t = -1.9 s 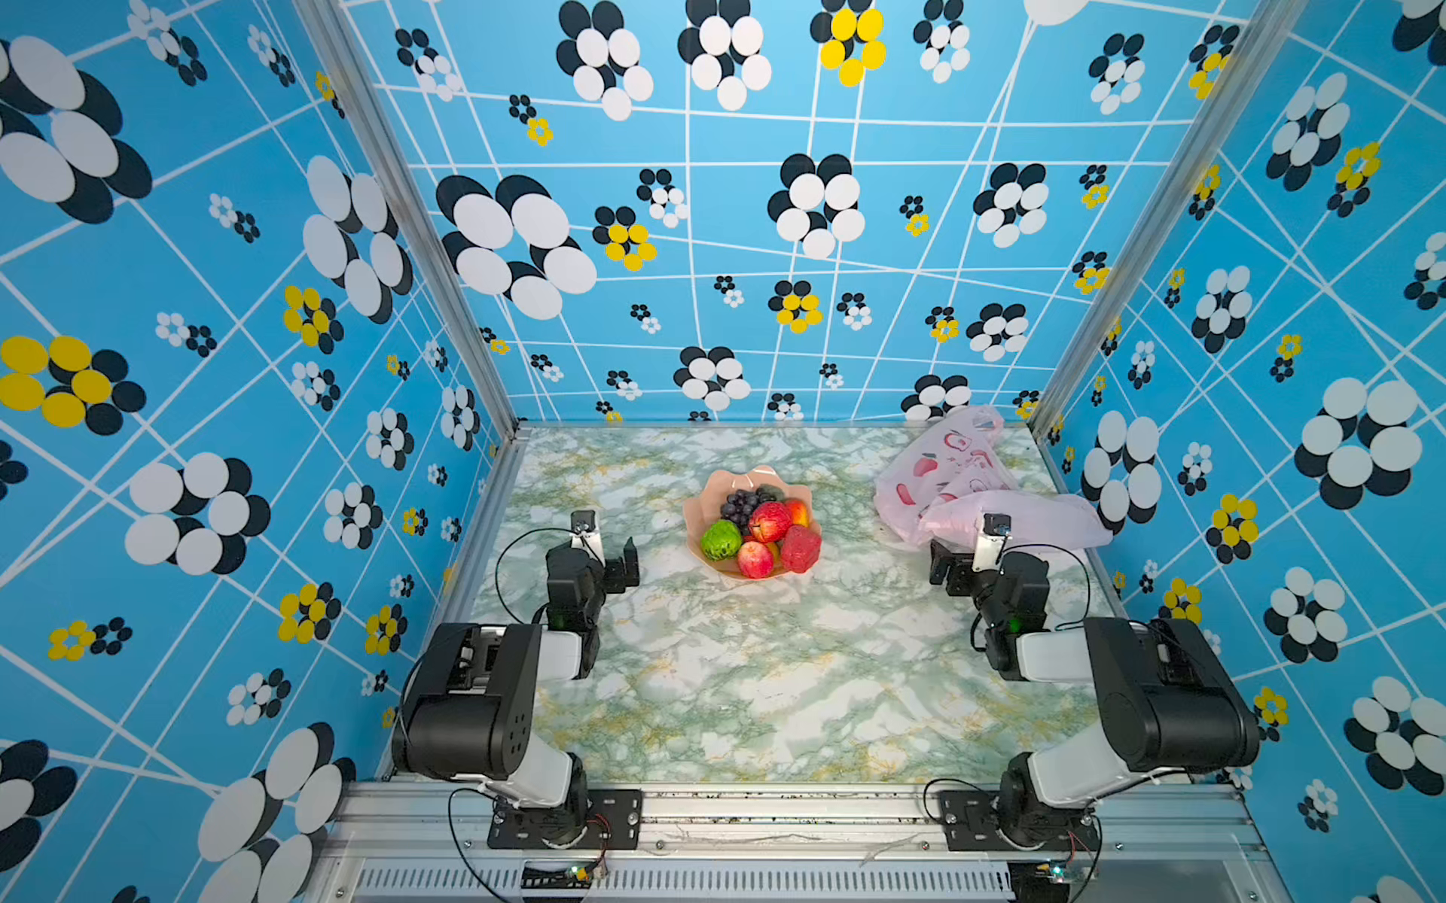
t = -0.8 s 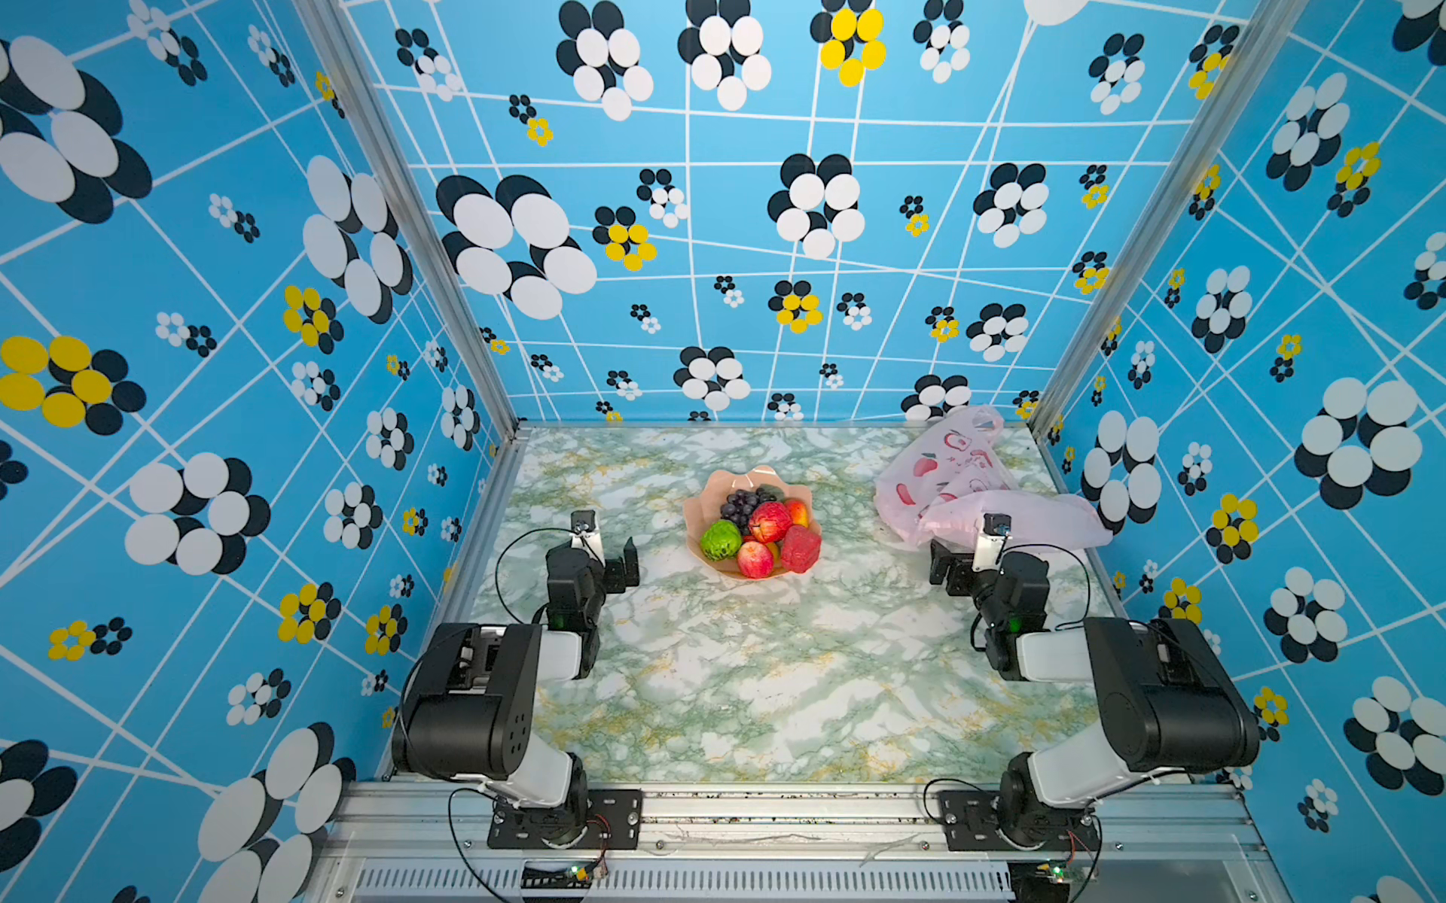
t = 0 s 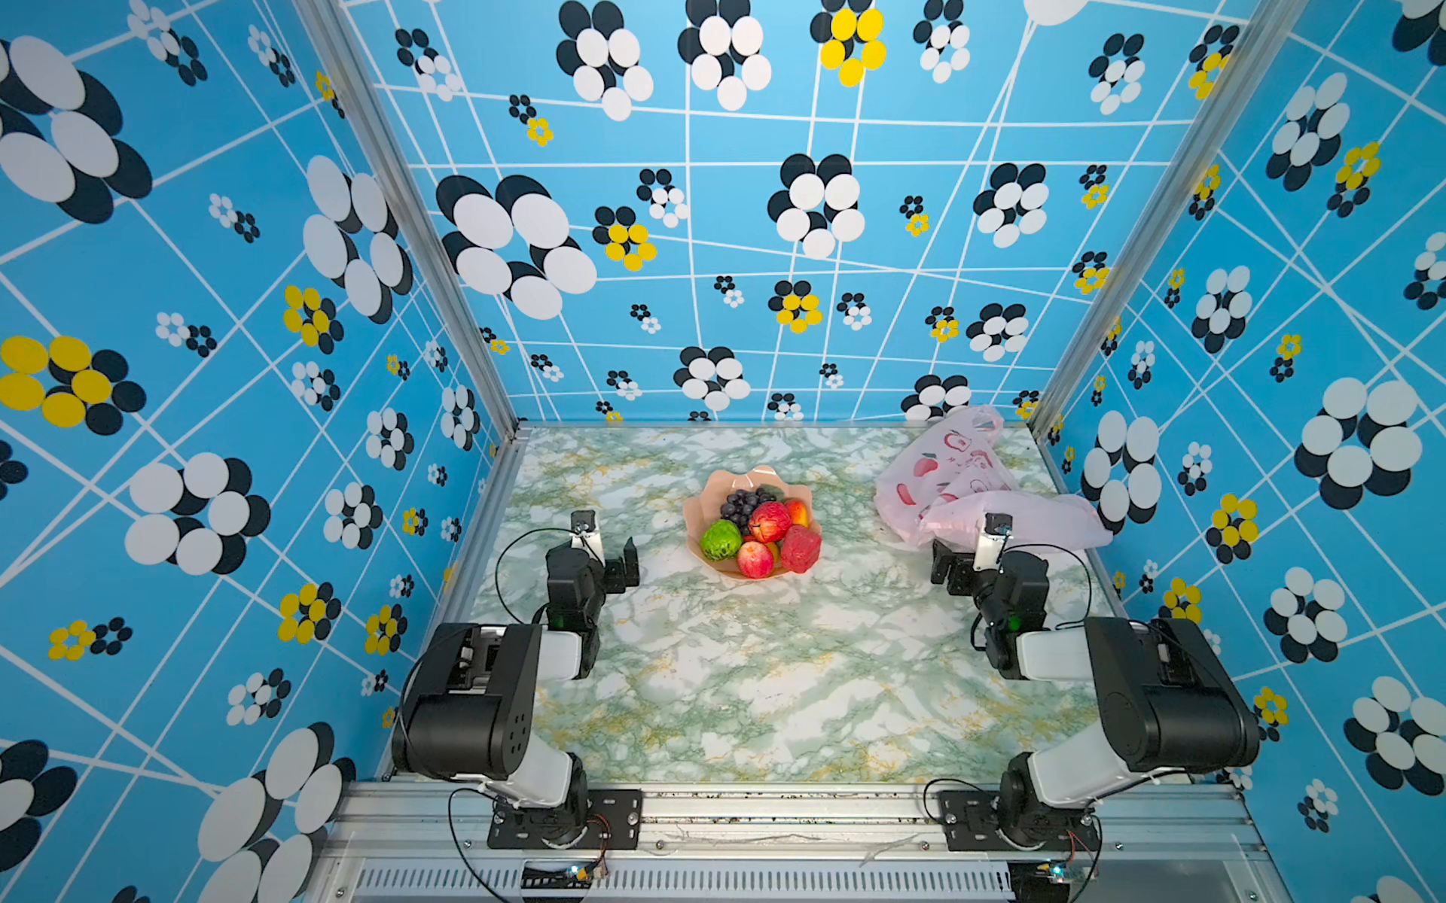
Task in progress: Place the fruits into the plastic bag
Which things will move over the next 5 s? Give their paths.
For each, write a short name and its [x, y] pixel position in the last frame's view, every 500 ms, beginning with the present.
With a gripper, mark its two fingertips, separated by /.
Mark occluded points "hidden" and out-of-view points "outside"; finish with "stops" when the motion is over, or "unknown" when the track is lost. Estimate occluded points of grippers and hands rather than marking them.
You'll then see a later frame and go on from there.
pink plastic bag: [967, 490] [967, 488] [974, 467] [965, 492] [962, 500] [962, 501] [961, 498] [960, 492] [962, 490] [961, 486] [887, 468]
robot's left gripper: [576, 539]/[629, 538] [575, 538]/[628, 538] [548, 531]/[603, 512] [583, 515]/[635, 499] [620, 537]/[663, 514] [628, 554]/[668, 526] [633, 562]/[671, 533] [633, 563]/[671, 533] [633, 563]/[671, 533] stops
robot's right gripper: [936, 543]/[989, 545] [946, 537]/[1001, 543] [1006, 495]/[1062, 526] [980, 525]/[1023, 567] [984, 534]/[1015, 589] [985, 543]/[997, 602] [978, 534]/[988, 591] [977, 536]/[986, 586] [980, 552]/[985, 578] [994, 552]/[994, 554] [941, 436]/[942, 437]

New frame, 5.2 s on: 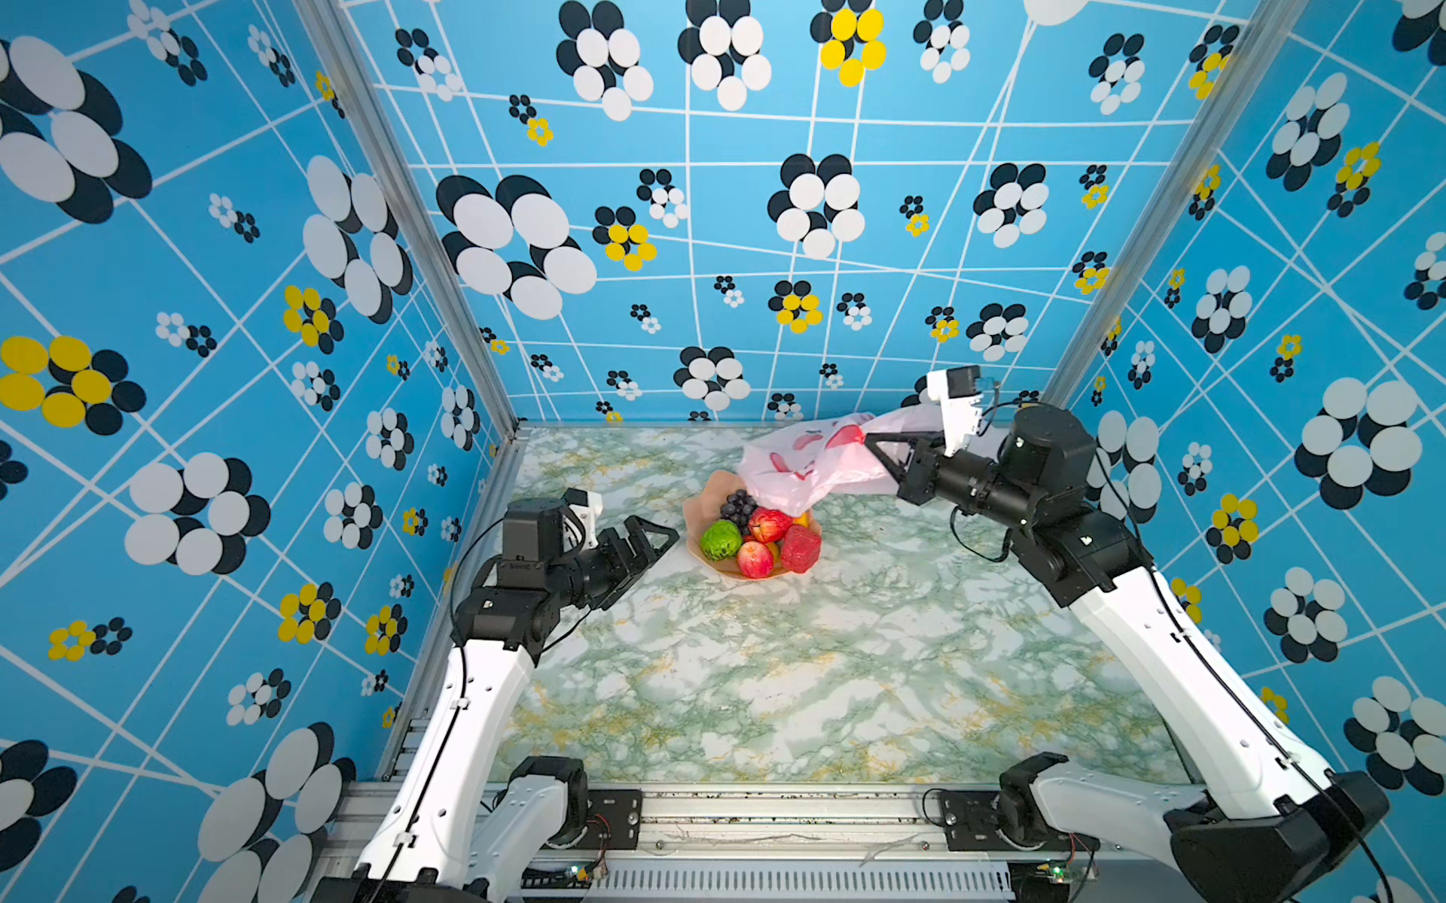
pink plastic bag: [831, 458] [748, 537] [741, 607] [741, 607] [741, 607] [734, 613] [748, 619] [779, 608] [801, 597] stops
robot's left gripper: [645, 565]/[677, 532] [642, 561]/[669, 526] [636, 577]/[668, 541] [622, 591]/[660, 557] [618, 589]/[657, 556] [614, 590]/[653, 557] [617, 591]/[655, 557] [621, 545]/[658, 516] [639, 568]/[671, 535] [664, 524]/[695, 496] [698, 500]/[701, 498]
robot's right gripper: [863, 441]/[864, 440] [827, 542]/[827, 541] [830, 591]/[865, 577] [793, 541]/[832, 524] [764, 506]/[800, 488] [764, 508]/[782, 499] [796, 507]/[797, 506] [820, 503]/[821, 501] [834, 504]/[835, 502] [839, 512]/[840, 510] [840, 518]/[841, 515]

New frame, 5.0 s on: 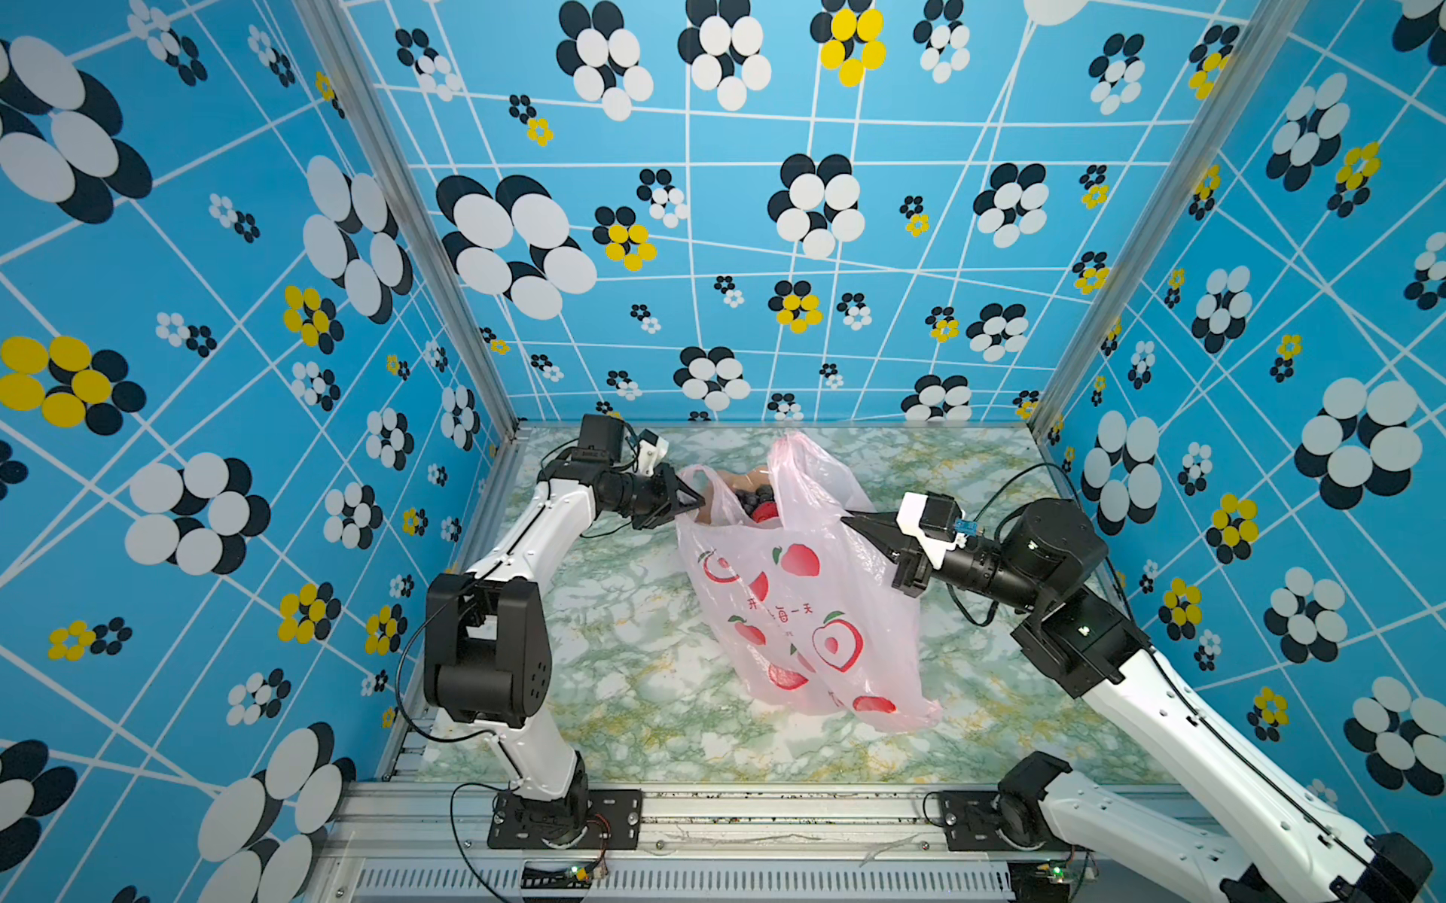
pink plastic bag: [807, 594] [791, 600] [768, 604] [771, 606] [780, 607] [805, 577] [831, 546] [830, 551] [831, 558] [841, 569] [841, 569]
robot's left gripper: [698, 501]/[701, 498] [688, 486]/[688, 486] [688, 494]/[688, 494] [707, 505]/[707, 505] [717, 506]/[717, 506] [718, 506]/[718, 506] [697, 536]/[708, 531] [704, 540]/[723, 531] [698, 547]/[738, 539] [691, 542]/[734, 559] [725, 599]/[763, 648]
robot's right gripper: [840, 518]/[841, 515] [849, 535]/[894, 485] [869, 498]/[922, 499] [794, 478]/[842, 480] [762, 478]/[807, 471] [790, 477]/[792, 476] [861, 440]/[862, 440] [844, 486]/[846, 485] [841, 484]/[842, 483] [838, 489]/[839, 489] [829, 487]/[831, 487]

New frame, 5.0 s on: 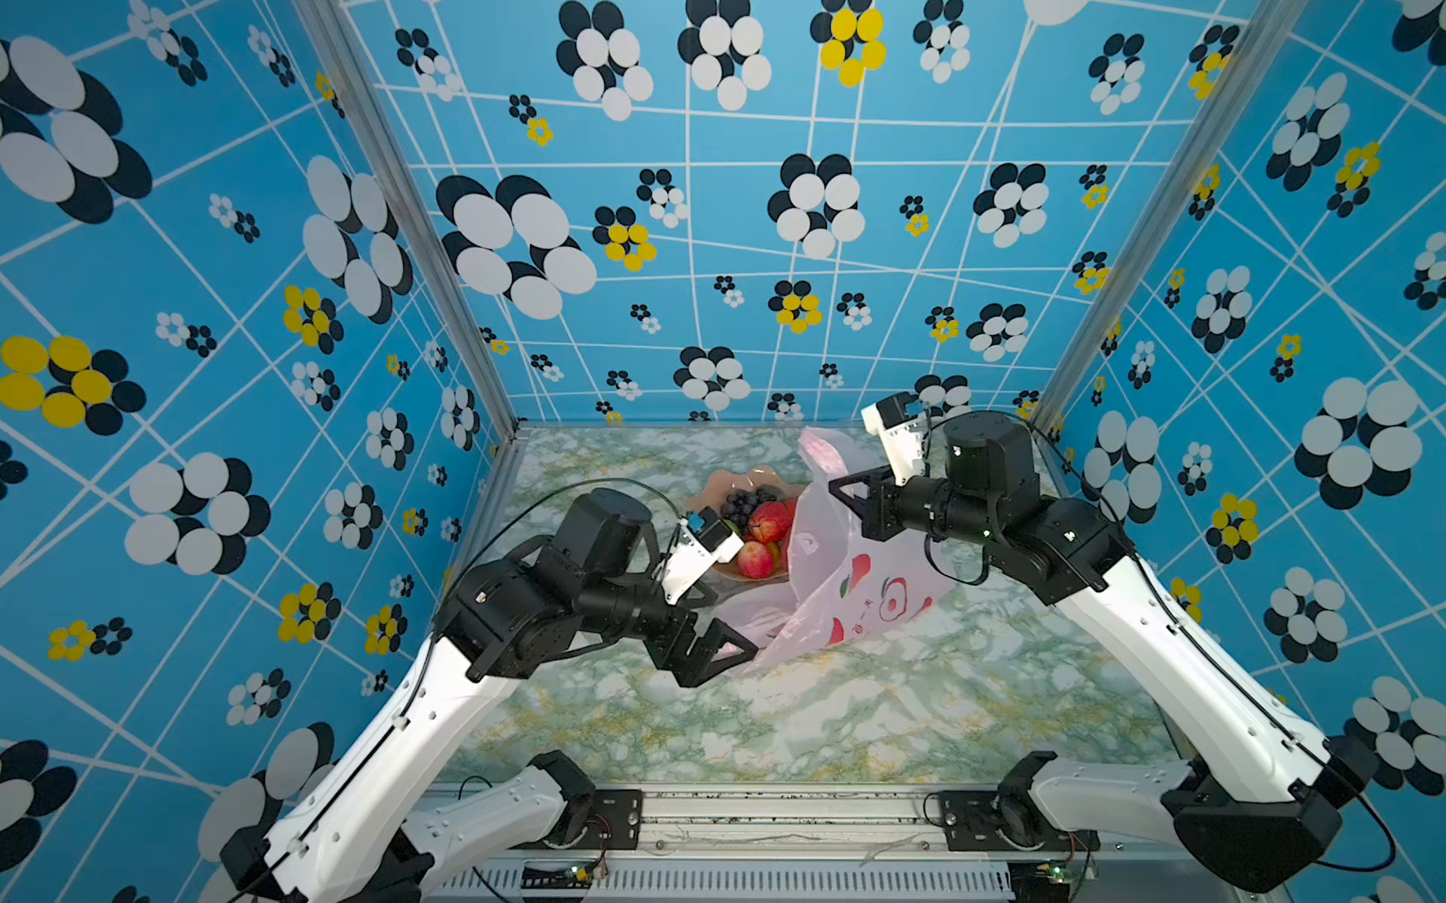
pink plastic bag: [841, 569] [822, 569] [746, 571] [711, 580] [742, 576] [756, 571] [762, 581] [808, 546] [853, 430] [767, 384] [654, 470]
robot's left gripper: [725, 599]/[763, 648] [732, 613]/[743, 626] [647, 543]/[647, 543] [665, 574]/[665, 574] [714, 562]/[714, 562] [706, 570]/[706, 570] [703, 575]/[703, 575] [744, 531]/[744, 531] [770, 276]/[770, 276] [672, 448]/[672, 448] [581, 504]/[581, 504]
robot's right gripper: [829, 487]/[831, 487] [828, 487]/[830, 486] [802, 482]/[804, 481] [788, 543]/[792, 541] [819, 519]/[847, 510] [822, 477]/[854, 472] [843, 465]/[845, 465] [942, 461]/[944, 461] [898, 263]/[900, 263] [820, 429]/[821, 429] [691, 376]/[692, 376]

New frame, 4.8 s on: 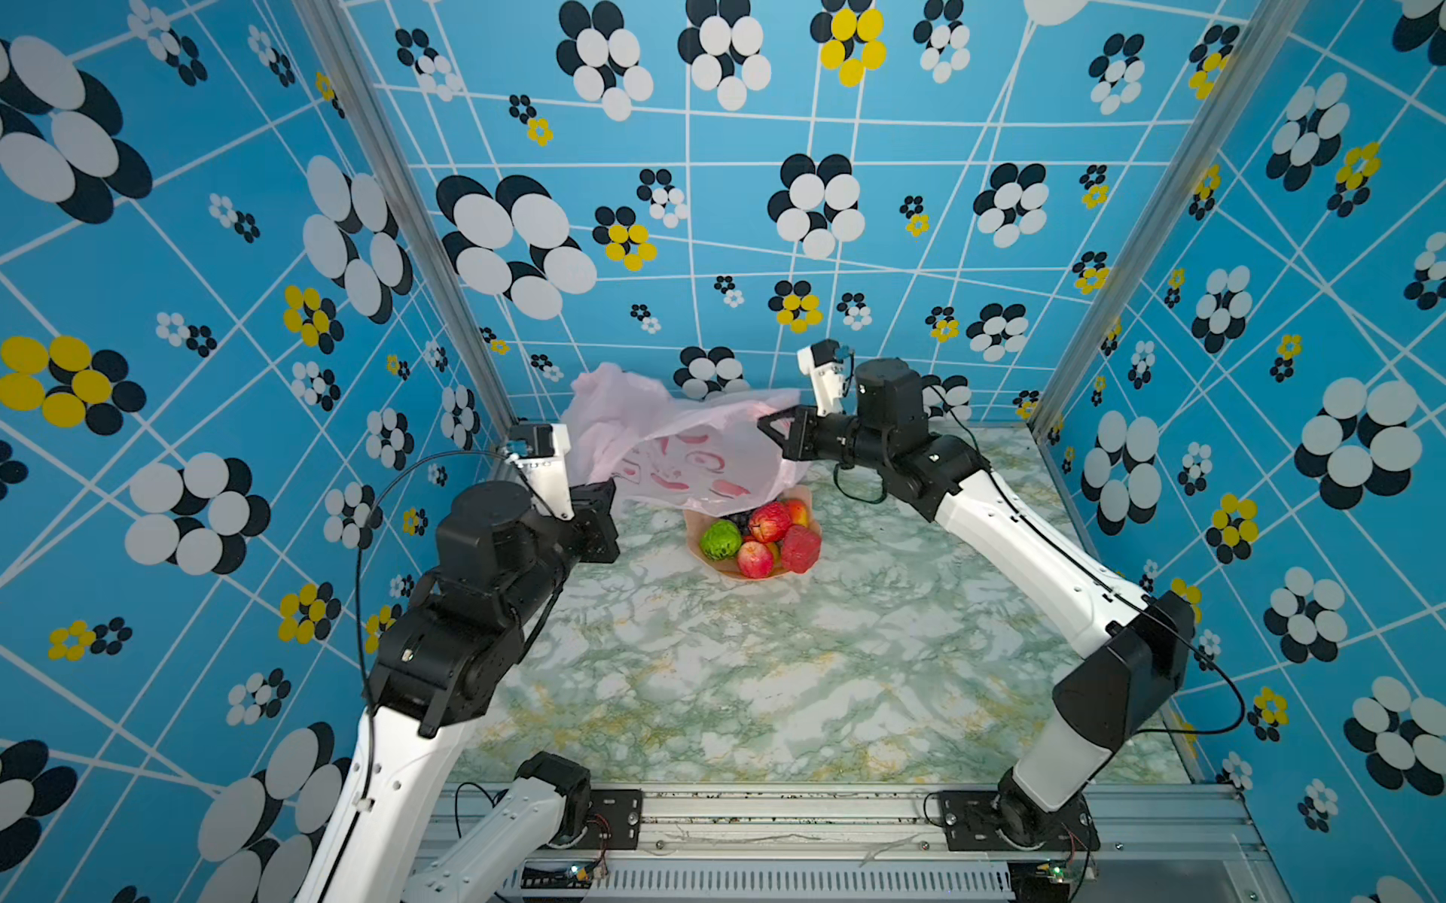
pink plastic bag: [678, 445] [618, 507] stops
robot's left gripper: [614, 483]/[615, 483] [588, 569]/[588, 569] [618, 585]/[618, 585] [637, 556]/[638, 556] stops
robot's right gripper: [756, 420]/[757, 420] [638, 443]/[639, 443] [668, 447]/[684, 450] [725, 447]/[755, 449] [775, 485]/[809, 484] [816, 529]/[854, 522] [813, 551]/[851, 542] [809, 546]/[845, 536] [794, 557]/[829, 543] [787, 563]/[829, 542] [779, 567]/[822, 544]

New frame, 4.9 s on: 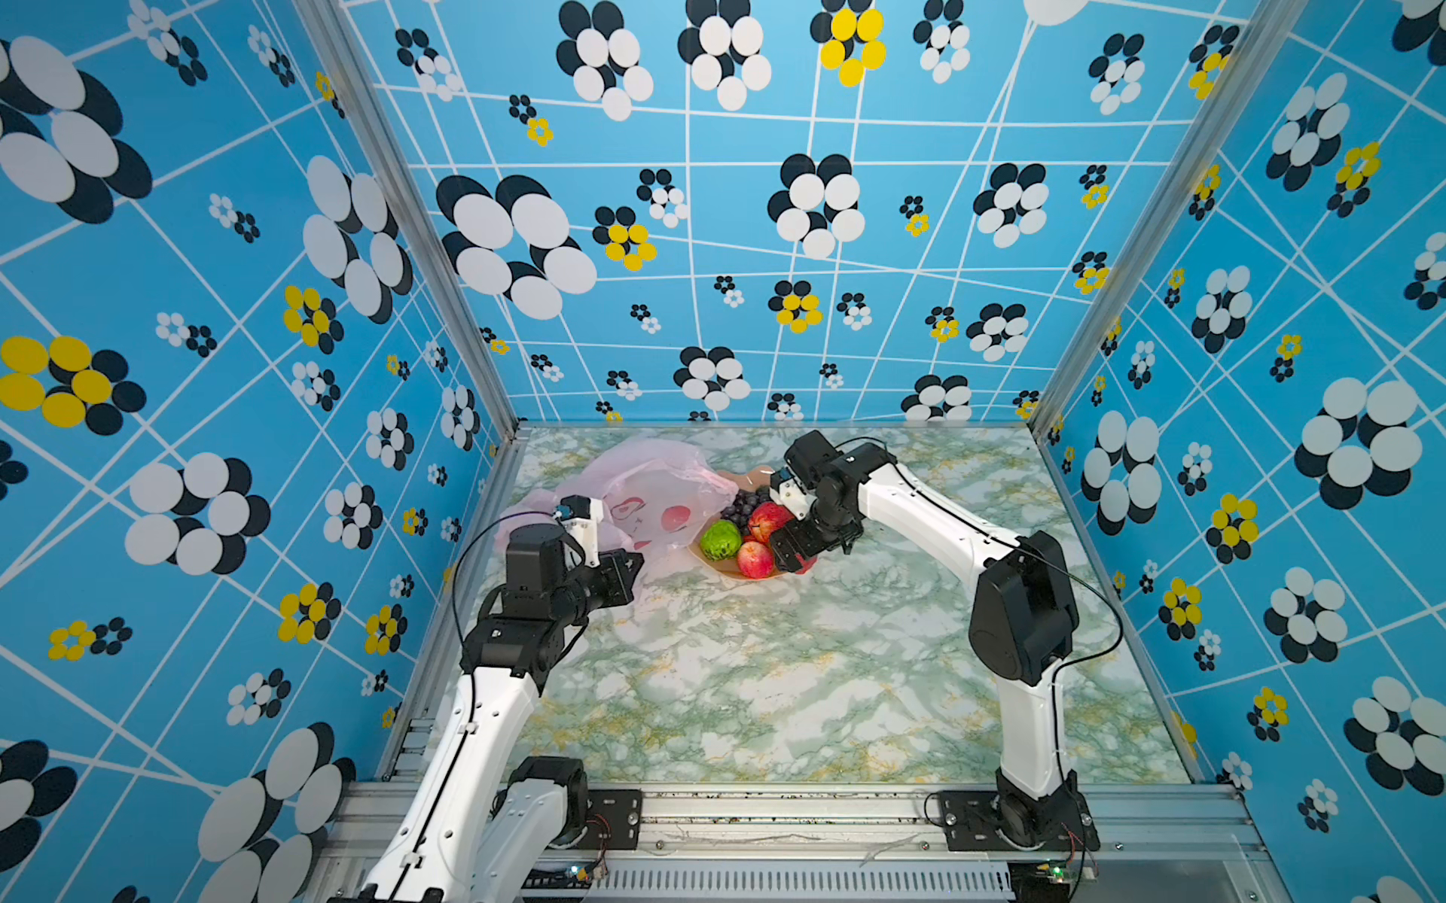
red faceted fruit: [798, 549] [798, 547] [798, 546] [800, 534] [812, 514] [843, 500] [818, 473] [752, 476] [708, 516] [664, 521] [660, 519]
robot's right gripper: [780, 567]/[823, 543] [780, 566]/[817, 547] [784, 561]/[815, 545] [790, 551]/[822, 538] [794, 522]/[826, 517] [829, 505]/[857, 510] [802, 457]/[826, 465] [732, 482]/[758, 487] [685, 526]/[713, 527] [646, 525]/[675, 527] [640, 527]/[669, 530]

